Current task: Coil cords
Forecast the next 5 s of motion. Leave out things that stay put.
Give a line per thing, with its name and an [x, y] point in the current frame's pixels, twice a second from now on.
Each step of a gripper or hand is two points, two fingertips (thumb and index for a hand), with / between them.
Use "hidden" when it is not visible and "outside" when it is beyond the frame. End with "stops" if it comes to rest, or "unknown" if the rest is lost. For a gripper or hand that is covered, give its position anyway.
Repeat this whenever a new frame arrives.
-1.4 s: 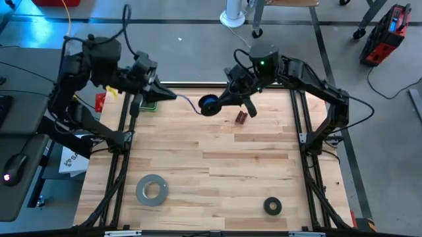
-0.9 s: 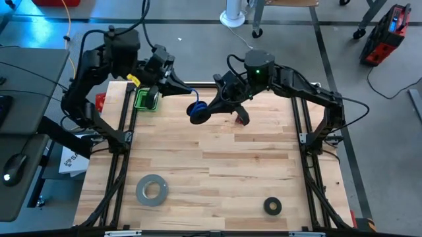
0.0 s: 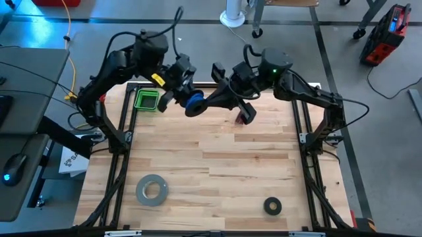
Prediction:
black spool of blue wire: [195, 104] [195, 97] [196, 90] [196, 87] [196, 96] [197, 101] [201, 103] [203, 107] [207, 118] [211, 139] [209, 142]
robot's left gripper: [205, 103]/[205, 103] [181, 110]/[181, 110] [174, 107]/[174, 107] [177, 103]/[177, 104] [182, 104]/[182, 104] [188, 107]/[188, 107] [193, 108]/[193, 108] [190, 107]/[190, 110] [187, 120]/[187, 125] [174, 140]/[176, 143] [171, 144]/[173, 146]
robot's right gripper: [204, 104]/[204, 104] [202, 94]/[202, 94] [205, 87]/[205, 87] [205, 87]/[205, 87] [206, 96]/[206, 96] [203, 105]/[203, 105] [209, 112]/[209, 112] [210, 112]/[210, 112] [213, 121]/[213, 121] [217, 139]/[217, 139] [214, 145]/[214, 145]

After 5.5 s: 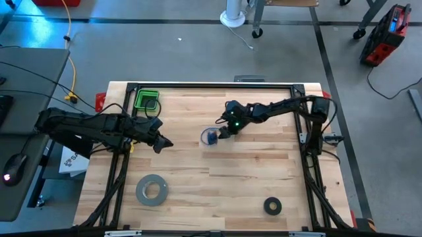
robot's left gripper: [170, 143]/[172, 145] [170, 139]/[173, 141] [165, 134]/[167, 136] [174, 138]/[174, 138] [175, 138]/[175, 138] [175, 135]/[175, 135] [169, 133]/[169, 133] stops
robot's right gripper: [218, 139]/[222, 137] [223, 131]/[227, 129] [253, 120]/[256, 118] [262, 114]/[262, 114] [258, 129]/[258, 129] [261, 127]/[261, 127] [264, 121]/[264, 121] [267, 120]/[267, 120] [266, 128]/[266, 128] stops

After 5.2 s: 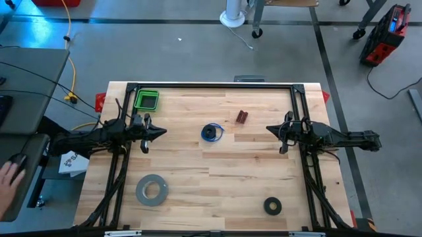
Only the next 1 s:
human hand: [1, 172]/[9, 162] [1, 168]/[12, 153] [1, 170]/[11, 157]

